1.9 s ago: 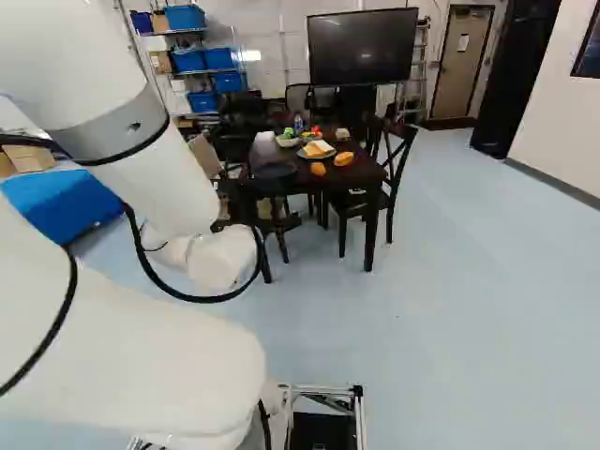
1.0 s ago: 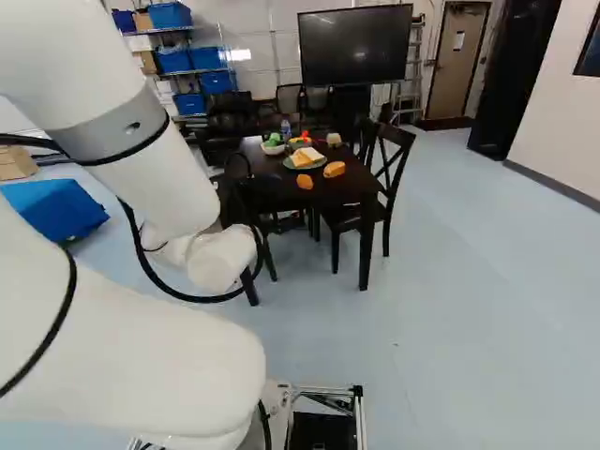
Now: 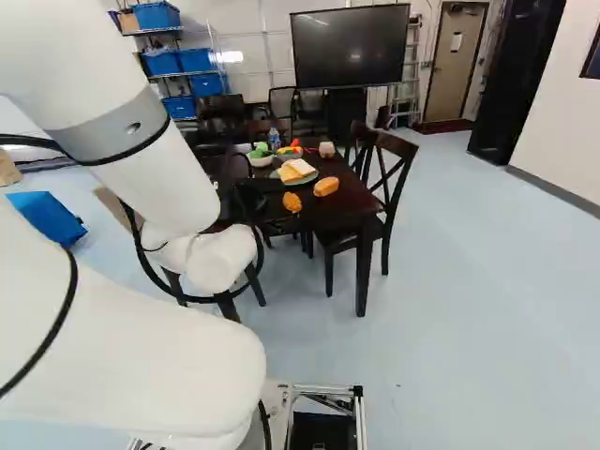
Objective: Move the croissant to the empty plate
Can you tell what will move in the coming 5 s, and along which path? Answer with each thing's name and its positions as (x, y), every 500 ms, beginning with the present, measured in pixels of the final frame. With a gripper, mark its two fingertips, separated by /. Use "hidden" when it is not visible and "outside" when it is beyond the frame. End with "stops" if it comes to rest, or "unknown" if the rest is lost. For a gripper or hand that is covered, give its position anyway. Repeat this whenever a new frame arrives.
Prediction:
golden croissant: (292, 202) (300, 217) (293, 225) (288, 233) stops
black gripper with orange fingertips: (265, 225)/(298, 216) (265, 225)/(298, 216) (265, 225)/(298, 216) (265, 225)/(298, 215) (265, 220)/(299, 210) (264, 215)/(301, 207) (265, 215)/(304, 207) (266, 216)/(308, 209) (267, 219)/(310, 215) (269, 221)/(313, 223) (270, 224)/(314, 227)

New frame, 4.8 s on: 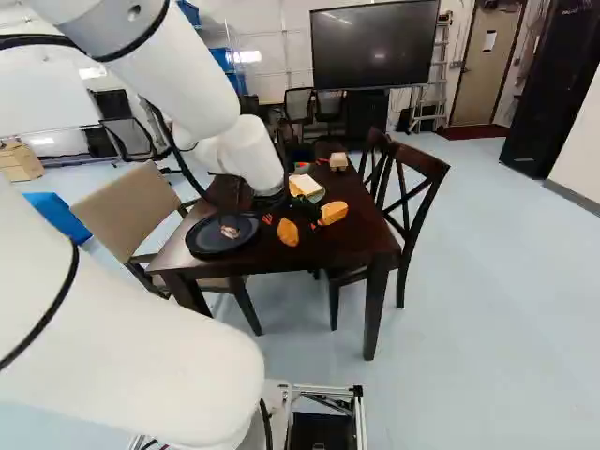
black gripper with orange fingertips: (270, 223)/(314, 228) (270, 226)/(314, 227) (269, 229)/(315, 226) (268, 234)/(314, 226) (266, 232)/(310, 222) (265, 234)/(307, 224) (268, 237)/(306, 227) (274, 237)/(303, 229) (277, 237)/(300, 230) (277, 237)/(300, 230) (276, 232)/(298, 226)

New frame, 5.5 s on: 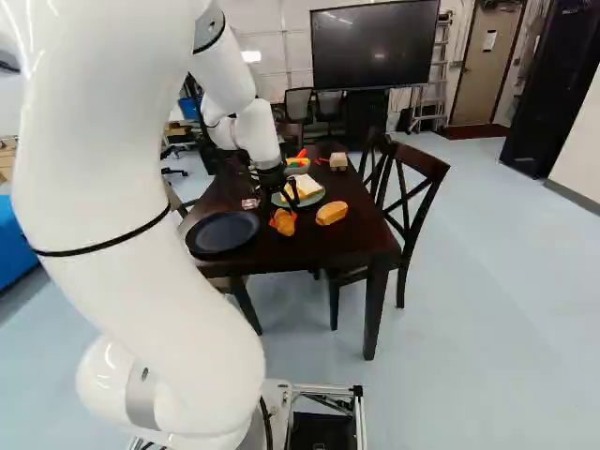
golden croissant: (284, 222) (266, 211) (247, 211) (227, 211) (222, 218) (224, 224) (224, 228) (224, 228) (228, 225) (238, 217) (247, 209)
black gripper with orange fingertips: (273, 226)/(295, 219) (255, 216)/(277, 208) (235, 216)/(258, 209) (215, 216)/(239, 209) (210, 222)/(234, 215) (206, 225)/(239, 218) (199, 221)/(244, 212) (196, 215)/(242, 206) stops

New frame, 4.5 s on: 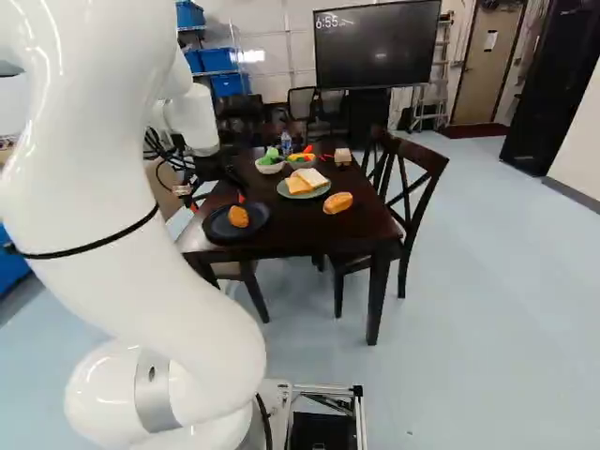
golden croissant: (238, 217) (247, 209) (256, 201) stops
black gripper with orange fingertips: (195, 212)/(242, 203) (195, 212)/(241, 203) (195, 212)/(241, 203) (197, 212)/(243, 204) (205, 213)/(250, 205) (215, 215)/(260, 206) (229, 216)/(271, 207) (239, 217)/(278, 208) (247, 218)/(284, 209) (256, 220)/(290, 210) (261, 222)/(294, 212)

